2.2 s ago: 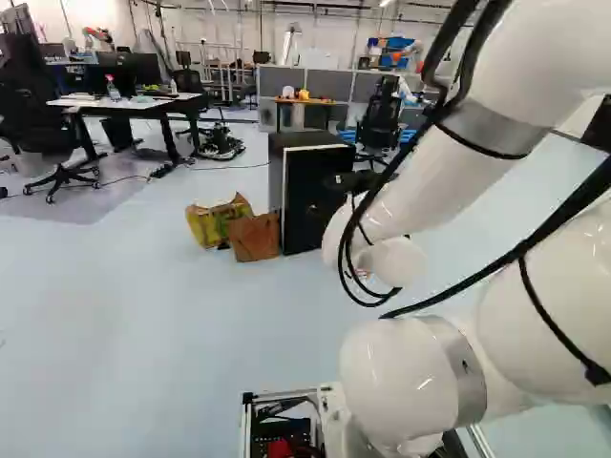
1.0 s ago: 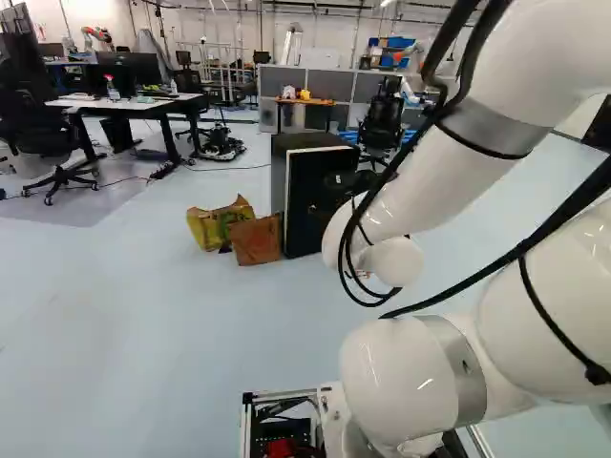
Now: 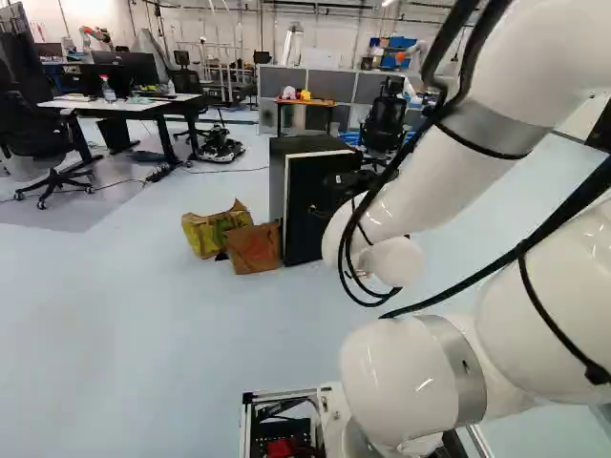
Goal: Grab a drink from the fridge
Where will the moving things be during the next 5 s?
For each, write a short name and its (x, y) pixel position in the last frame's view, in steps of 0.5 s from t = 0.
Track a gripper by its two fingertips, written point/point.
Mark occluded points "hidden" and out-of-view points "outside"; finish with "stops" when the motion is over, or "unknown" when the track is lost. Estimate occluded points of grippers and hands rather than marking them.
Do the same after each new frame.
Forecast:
black mini fridge door: (321, 207) (326, 211) (333, 216) (340, 221) (346, 227) (354, 234) (362, 241) (367, 246) (370, 250) (367, 252) (363, 252)

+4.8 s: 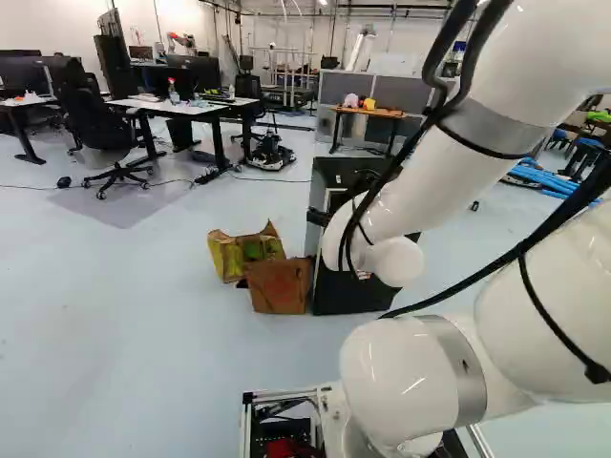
robot's right gripper: (313, 207)/(354, 207) (313, 207)/(354, 207) (313, 207)/(354, 207) (313, 206)/(354, 206) (315, 203)/(356, 205) (312, 199)/(351, 202) (308, 195)/(347, 201) (302, 193)/(339, 200) (299, 194)/(335, 203) (306, 196)/(341, 207) (308, 198)/(343, 209)

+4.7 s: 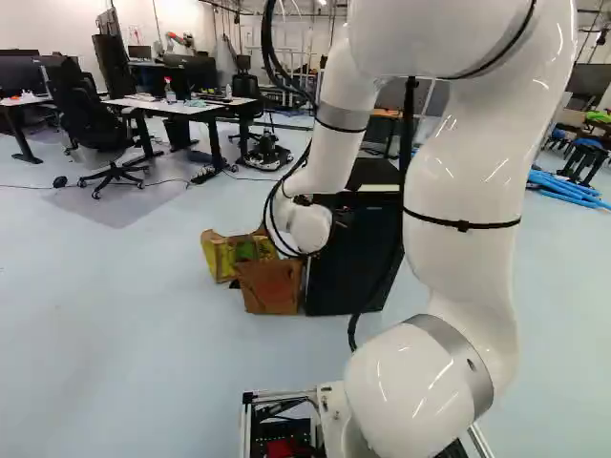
robot's right gripper: (308, 197)/(343, 208) (307, 198)/(342, 209) (306, 195)/(340, 207) (311, 195)/(344, 208) (313, 194)/(345, 209) (314, 194)/(345, 209) (314, 193)/(345, 208) (315, 194)/(346, 209) (317, 194)/(348, 210) (320, 193)/(349, 211) (322, 194)/(351, 212)

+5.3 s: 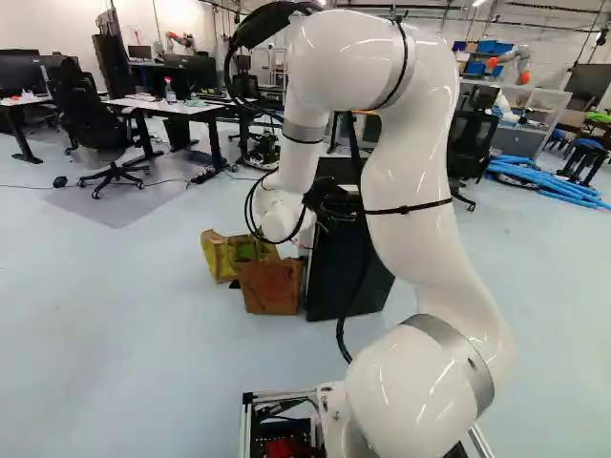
black mini fridge door: (359, 255) (361, 259) (361, 260) (362, 263) (364, 266) (366, 271) (371, 276) (377, 281) (385, 286) (397, 289) (412, 291)
robot's right gripper: (325, 195)/(353, 214) (327, 198)/(356, 217) (329, 203)/(359, 223) (332, 208)/(362, 229) (338, 212)/(370, 234) (344, 219)/(379, 242) (355, 227)/(390, 251) (368, 233)/(405, 261) (384, 242)/(421, 273) (405, 250)/(439, 287) (427, 256)/(454, 298)

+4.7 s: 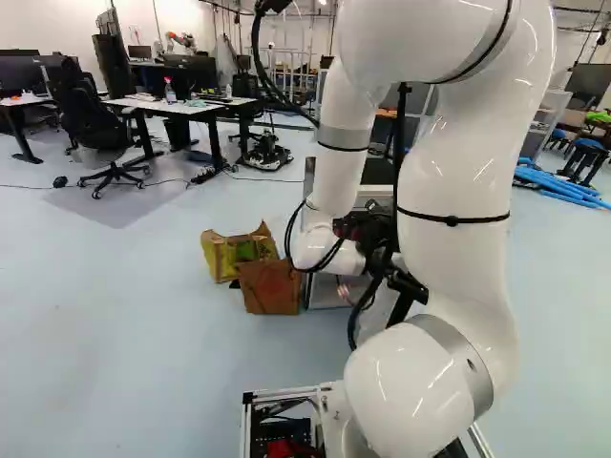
black mini fridge door: (403, 291) (418, 291) (432, 291) (446, 289) (457, 286) (462, 283) (464, 282) (466, 281) stops
robot's right gripper: (413, 253)/(446, 292) (434, 257)/(458, 300) (451, 255)/(466, 298) (465, 251)/(474, 292) (477, 252)/(479, 292) (483, 253)/(480, 291) (488, 251)/(484, 288) (494, 247)/(488, 284) (491, 242)/(484, 277) (486, 235)/(478, 269) (486, 234)/(480, 268)

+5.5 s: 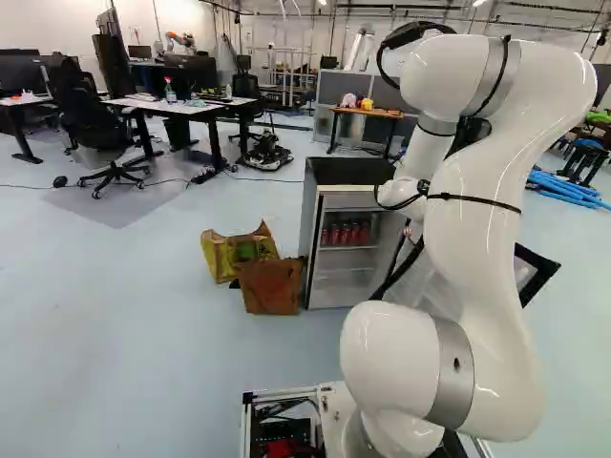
robot's right gripper: (484, 226)/(493, 263) (478, 217)/(500, 253) (465, 210)/(498, 243) (448, 205)/(488, 233) (425, 211)/(468, 233) (402, 217)/(444, 234) (377, 221)/(416, 231) (354, 228)/(390, 232) (337, 236)/(371, 237) (335, 243)/(368, 244) (335, 246)/(367, 248)

